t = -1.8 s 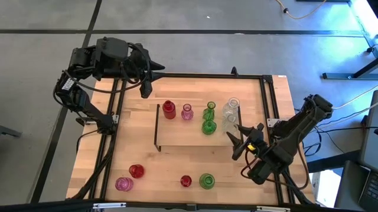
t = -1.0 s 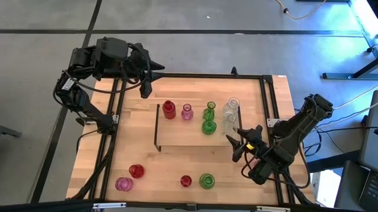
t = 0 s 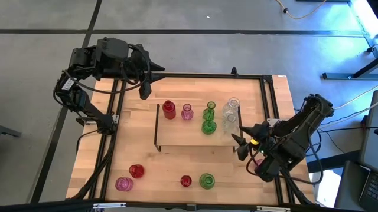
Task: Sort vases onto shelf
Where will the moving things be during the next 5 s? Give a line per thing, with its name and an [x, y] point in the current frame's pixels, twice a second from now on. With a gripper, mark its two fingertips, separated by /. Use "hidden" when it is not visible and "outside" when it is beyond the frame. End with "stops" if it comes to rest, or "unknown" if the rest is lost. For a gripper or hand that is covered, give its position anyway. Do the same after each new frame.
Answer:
pink flat oval vase: [261, 167] [261, 167] [261, 167] [261, 167] [261, 167] [260, 167] [259, 170] [258, 175] [245, 153] [223, 148] [211, 144]
robot's left gripper: [165, 70]/[166, 76] [165, 70]/[166, 76] [166, 77]/[167, 83] [170, 89]/[171, 94] [171, 89]/[172, 94] [171, 89]/[172, 94] [171, 89]/[172, 94] [171, 89]/[172, 94] [182, 112]/[181, 117] [191, 130]/[186, 138] [203, 122]/[202, 133]
robot's right gripper: [232, 134]/[239, 127] [236, 134]/[243, 127] [245, 142]/[250, 134] [268, 156]/[275, 152] [264, 166]/[271, 163] [264, 164]/[269, 161] [263, 169]/[264, 168] [264, 172]/[264, 171] [251, 147]/[251, 147] [227, 145]/[227, 145] [217, 135]/[217, 135]

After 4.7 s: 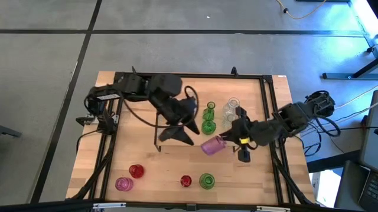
pink flat oval vase: [214, 145] [209, 143] [203, 140] [200, 138] [199, 138] [195, 136] [189, 130] [190, 124] [191, 118] [181, 124] [185, 134]
robot's left gripper: [198, 134]/[192, 144] [203, 124]/[203, 135] [203, 128]/[204, 138] [199, 132]/[200, 142] [199, 135]/[200, 142] [197, 135]/[197, 142] [181, 133]/[183, 141] [187, 117]/[189, 127] [191, 114]/[193, 123] [181, 121]/[184, 128] [185, 130]/[187, 137]
robot's right gripper: [220, 138]/[220, 138] [214, 133]/[214, 133] [208, 127]/[208, 127] [204, 129]/[204, 129] [204, 131]/[204, 131] [204, 131]/[203, 130] [208, 125]/[208, 123] [232, 106]/[232, 104] [241, 101]/[241, 99] stops

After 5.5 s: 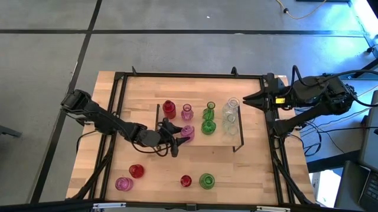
robot's left gripper: [187, 130]/[190, 137] [187, 128]/[191, 137] [190, 123]/[194, 133] [189, 145]/[189, 146] [190, 139]/[190, 139] [190, 134]/[190, 134] [187, 135]/[187, 135] [159, 160]/[159, 160] [128, 166]/[129, 166] [129, 159]/[131, 164] [132, 165]/[134, 170]
robot's right gripper: [243, 101]/[243, 100] [243, 102]/[243, 100] [242, 105]/[242, 103] [242, 106]/[242, 104] [242, 107]/[242, 105] [242, 107]/[242, 105] [242, 107]/[242, 105] [239, 106]/[239, 104] [231, 110]/[231, 108] [227, 111]/[227, 109] [227, 111]/[227, 109]

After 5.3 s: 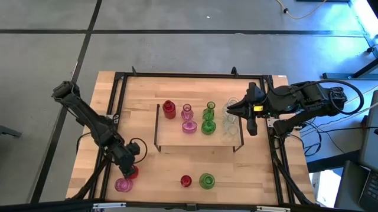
red round glass vase: [131, 172] [145, 154] [160, 136] [168, 126] stops
robot's left gripper: [129, 170]/[129, 170] [141, 138]/[141, 138] [162, 123]/[162, 123] [166, 122]/[166, 123] [165, 121]/[165, 122] [165, 121]/[166, 122] [166, 121]/[167, 122] [167, 120]/[168, 121] [167, 119]/[168, 121] [166, 118]/[168, 122] [163, 116]/[166, 120]
robot's right gripper: [227, 111]/[227, 109] [226, 109]/[226, 107] [217, 115]/[218, 113] [217, 118]/[217, 116] stops

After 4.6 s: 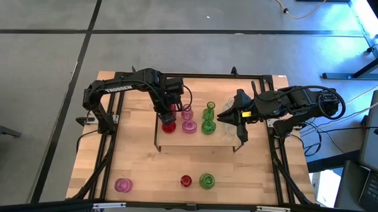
pink ribbed round vase: [123, 185] [123, 185] [123, 185] [123, 185] [123, 185] [123, 184] [136, 171] [152, 161] [172, 154] [188, 146] [188, 139]
robot's left gripper: [166, 118]/[168, 122] [162, 115]/[164, 119] [141, 124]/[144, 128] [118, 172]/[120, 177] [112, 179]/[115, 183] [116, 179]/[119, 183] [118, 180]/[119, 181] [149, 149]/[149, 149] [177, 141]/[177, 142] [183, 136]/[183, 137] [182, 133]/[182, 134]
robot's right gripper: [217, 119]/[217, 117] [217, 119]/[217, 117] [217, 117]/[217, 115] [219, 114]/[219, 112] [218, 109]/[218, 107] [219, 111]/[219, 109] [218, 111]/[219, 109] [223, 113]/[223, 111] [236, 114]/[236, 113] [237, 118]/[238, 116] [237, 118]/[238, 116]

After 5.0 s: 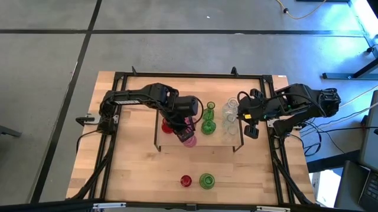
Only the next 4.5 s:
robot's left gripper: [182, 133]/[182, 134] [182, 131]/[183, 133] [182, 131]/[183, 132] [182, 132]/[183, 133] [181, 130]/[184, 133] [178, 121]/[180, 125] [170, 136]/[172, 141] [173, 148]/[173, 149] [178, 146]/[178, 146] [181, 141]/[181, 141]
robot's right gripper: [237, 118]/[238, 116] [237, 117]/[237, 116] [237, 118]/[237, 116] [237, 118]/[237, 117] [237, 119]/[237, 117] [234, 120]/[234, 118] [215, 133]/[214, 131] [209, 139]/[209, 137] [212, 140]/[211, 138] [212, 140]/[212, 138]

